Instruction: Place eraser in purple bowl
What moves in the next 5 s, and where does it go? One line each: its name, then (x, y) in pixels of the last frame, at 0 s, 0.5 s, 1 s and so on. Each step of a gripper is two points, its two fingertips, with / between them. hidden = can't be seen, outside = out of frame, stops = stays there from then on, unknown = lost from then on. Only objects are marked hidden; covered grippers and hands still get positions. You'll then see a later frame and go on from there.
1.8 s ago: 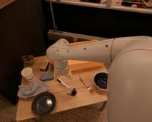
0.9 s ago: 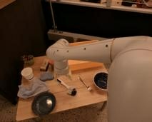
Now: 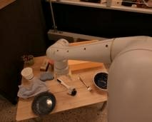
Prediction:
robot's right gripper: (54, 80)/(69, 78) (54, 78)/(68, 76) (48, 68)/(61, 68) (40, 62)/(53, 63) (35, 62)/(48, 62) (33, 64)/(46, 64) (31, 66)/(44, 66) (31, 67)/(44, 67) (31, 67)/(43, 67) (34, 66)/(46, 66) (38, 66)/(46, 67)

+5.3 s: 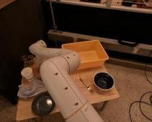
wooden block eraser: hidden (43, 65) (39, 60) (38, 60) (39, 62) (45, 61) (60, 63) (78, 67) (97, 75) (112, 84) (112, 86)
robot's right gripper: (40, 67)/(43, 67) (41, 65)/(42, 65) (37, 59)/(38, 59) (36, 60)/(37, 60) (35, 61)/(36, 61) (47, 61)/(48, 61) (63, 63)/(64, 63) (79, 67)/(80, 67) (100, 75)/(101, 75) (114, 87)/(115, 88) (109, 86)/(111, 86)

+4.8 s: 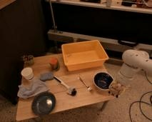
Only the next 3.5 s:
wooden block eraser: (116, 90) (106, 81) (102, 79) (101, 80) (105, 83) (105, 84) stops
robot's right gripper: (113, 89)/(114, 90) (103, 79)/(104, 80) (94, 76)/(95, 77) (103, 80)/(104, 81) (103, 83)/(104, 84) (103, 84)/(104, 84) (98, 81)/(107, 86) (94, 77)/(109, 86)

